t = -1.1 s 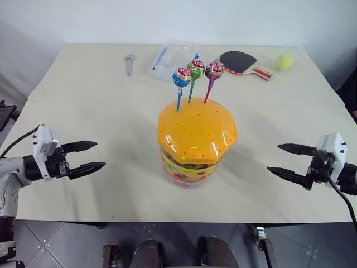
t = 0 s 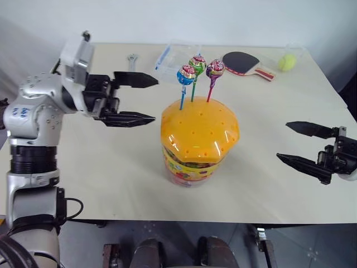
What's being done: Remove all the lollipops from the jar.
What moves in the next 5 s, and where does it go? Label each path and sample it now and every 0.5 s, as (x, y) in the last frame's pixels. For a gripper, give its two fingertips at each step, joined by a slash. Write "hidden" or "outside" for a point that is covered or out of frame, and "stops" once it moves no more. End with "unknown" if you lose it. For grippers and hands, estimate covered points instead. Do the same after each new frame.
blue lollipop: (185, 86) (189, 86) (182, 87) (170, 64) (125, 43) (91, 121) (72, 147) (71, 149) (70, 149) (69, 149) hidden
green lollipop: (196, 78) (200, 78) (191, 81) (193, 81) (192, 81) (195, 81) (196, 81) (196, 81) (195, 81) (192, 63) (185, 18)
left gripper: (159, 83)/(156, 118) (186, 92)/(177, 122) (188, 105)/(188, 110) (179, 82)/(177, 86) (135, 58)/(136, 62) (95, 129)/(96, 130) (75, 146)/(81, 150) (110, 106)/(122, 125) (180, 74)/(182, 104) (195, 61)/(195, 79) (192, 21)/(193, 25)
right gripper: (286, 124)/(276, 154) (285, 114)/(274, 148) (284, 118)/(272, 150) (287, 115)/(274, 147) (284, 116)/(274, 149) (272, 119)/(268, 151) (266, 118)/(261, 149) (271, 117)/(265, 149) (281, 114)/(272, 147) (290, 113)/(278, 146) (294, 111)/(279, 143)

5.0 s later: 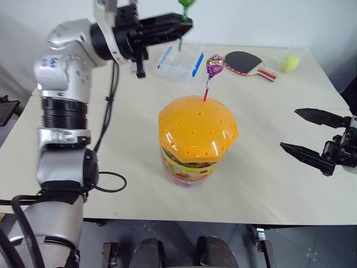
green lollipop: (185, 18) (117, 108) (117, 128) (115, 140) (114, 145) stops
purple lollipop: (213, 76) (218, 79) (217, 79) (216, 78) (216, 78) (218, 79) (214, 41) (149, 65) (104, 107) (98, 124) (93, 132)
left gripper: (192, 21)/(193, 25) (117, 112)/(118, 114) (142, 101)/(145, 111) (171, 72)/(177, 92) (202, 61)/(203, 88) (223, 73)/(222, 93) (222, 47)/(222, 52) (155, 70)/(155, 72) (110, 97)/(117, 101) (109, 92)/(125, 99) (116, 80)/(133, 93)
right gripper: (294, 111)/(279, 143) (297, 99)/(286, 136) (292, 100)/(281, 136) (294, 100)/(282, 136) (300, 102)/(286, 138) (307, 105)/(289, 140) (307, 102)/(293, 140) (292, 97)/(283, 134) (280, 96)/(273, 130) (275, 98)/(269, 131) (274, 100)/(269, 132)

